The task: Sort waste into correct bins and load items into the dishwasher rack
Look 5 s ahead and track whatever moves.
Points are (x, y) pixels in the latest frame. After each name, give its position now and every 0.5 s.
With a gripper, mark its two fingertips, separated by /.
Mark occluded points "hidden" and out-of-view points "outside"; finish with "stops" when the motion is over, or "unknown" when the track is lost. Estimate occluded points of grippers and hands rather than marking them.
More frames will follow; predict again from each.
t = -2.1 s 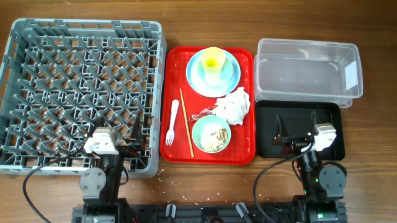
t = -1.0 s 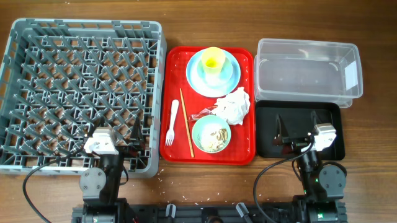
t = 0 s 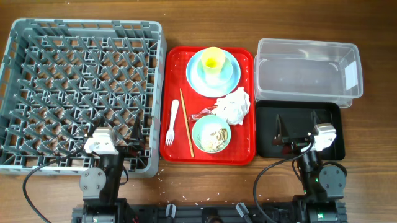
white plastic fork: (172, 123) (172, 123) (172, 123) (172, 123) (172, 123) (172, 123) (172, 123) (174, 123) (178, 115) (145, 102) (148, 106)
robot's left gripper: (101, 118)/(134, 118) (101, 118)/(134, 118) (101, 118)/(134, 118) (90, 124)/(128, 126) (136, 129)/(137, 129) (179, 115)/(184, 116) (173, 114)/(181, 115) (169, 119)/(175, 120) (177, 113)/(177, 113) (137, 93)/(137, 93) (139, 97)/(145, 97)

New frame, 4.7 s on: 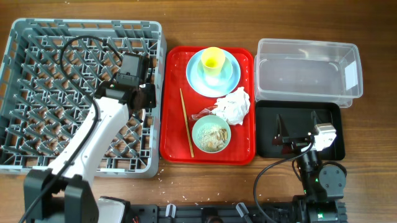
white plastic fork: (145, 102) (150, 108) (150, 112) stops
wooden chopstick: (187, 123) (187, 123) (187, 123) (187, 123) (187, 123) (185, 110) (158, 102) (142, 107) (144, 110) stops
robot's left gripper: (139, 96)/(139, 96) (138, 95)/(145, 95) (189, 115)/(189, 115) (182, 126)/(187, 124) (184, 125)/(190, 123) (186, 123)/(186, 123) (136, 95)/(136, 95) (120, 104)/(148, 103) (111, 91)/(145, 85) stops
robot's right gripper: (279, 115)/(311, 113) (279, 115)/(311, 113) (279, 115)/(311, 113) (279, 115)/(311, 113) (279, 115)/(311, 113) (279, 115)/(311, 113) (279, 115)/(311, 113) (279, 115)/(311, 113) (279, 115)/(311, 113) (279, 115)/(311, 113) (273, 111)/(299, 113)

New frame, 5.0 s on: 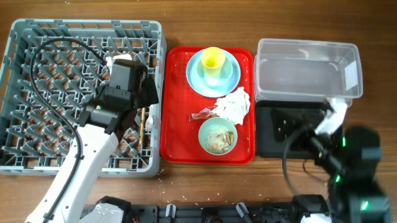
mint green bowl: (218, 136) (218, 136) (218, 136) (218, 136) (218, 136) (220, 132) (257, 123) (287, 110) (290, 109) (301, 110) (271, 121)
rice and food scraps: (220, 140) (220, 140) hidden hidden hidden hidden (298, 124) (297, 128) stops
robot's right gripper: (273, 111)/(299, 113) (226, 131)/(247, 126) (197, 142)/(204, 139) (197, 145)/(203, 142) (200, 147)/(205, 144) (205, 149)/(205, 149) (249, 120)/(250, 120) (291, 106)/(291, 106) (303, 101)/(303, 101) (304, 109)/(304, 109) (214, 128)/(214, 128)

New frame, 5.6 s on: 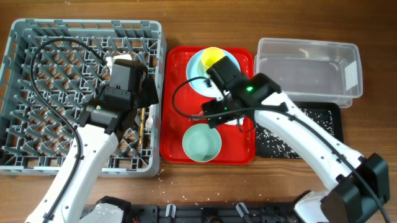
mint green bowl: (202, 142) (202, 142) (202, 142) (202, 142) (202, 142) (202, 142) (202, 142) (202, 142) (202, 142) (202, 142) (192, 142)
crumpled white napkin: (233, 107) (233, 107) (230, 108) (228, 112) (228, 117) (230, 118) (279, 80) hidden (289, 79) stops
robot's right gripper: (208, 118)/(232, 108) (226, 108)/(248, 104) (224, 111)/(246, 107) (224, 114)/(241, 111) (219, 111)/(241, 105) (227, 115)/(232, 113) (268, 67)/(268, 67) (284, 53)/(313, 62) (231, 137)/(231, 137) (210, 144)/(211, 144) (224, 140)/(226, 140)

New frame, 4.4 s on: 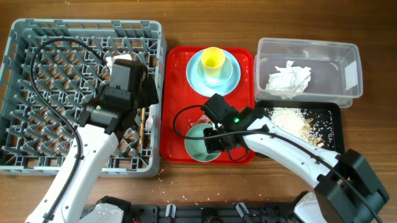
mint green bowl: (203, 142) (194, 142) (184, 142) stops
red candy wrapper: (211, 118) (211, 118) (211, 118) (211, 118) hidden hidden hidden (287, 73) stops
robot's right gripper: (212, 145)/(212, 145) (230, 138)/(231, 138) (202, 139)/(210, 137) (208, 123)/(222, 105) (216, 122)/(216, 122) (263, 64)/(263, 63) (292, 57)/(328, 58) (295, 75)/(331, 78) (287, 77)/(320, 81) (315, 131)/(359, 132) (307, 148)/(347, 150)

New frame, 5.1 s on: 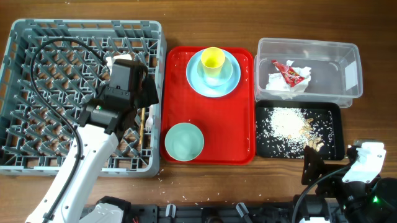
mint green bowl: (184, 142) (184, 142) (184, 142) (169, 136) (153, 129) (139, 127) (133, 138) (128, 152) (128, 152) (124, 147) (124, 147)
robot's left gripper: (111, 91)/(145, 85) (133, 95)/(158, 92) (204, 142)/(212, 144) (195, 138)/(206, 142) (196, 149)/(196, 149) (147, 126)/(147, 126) (126, 122)/(126, 121) (100, 111)/(107, 99) (140, 148)/(140, 148) (132, 81)/(133, 81) (153, 78)/(156, 77)

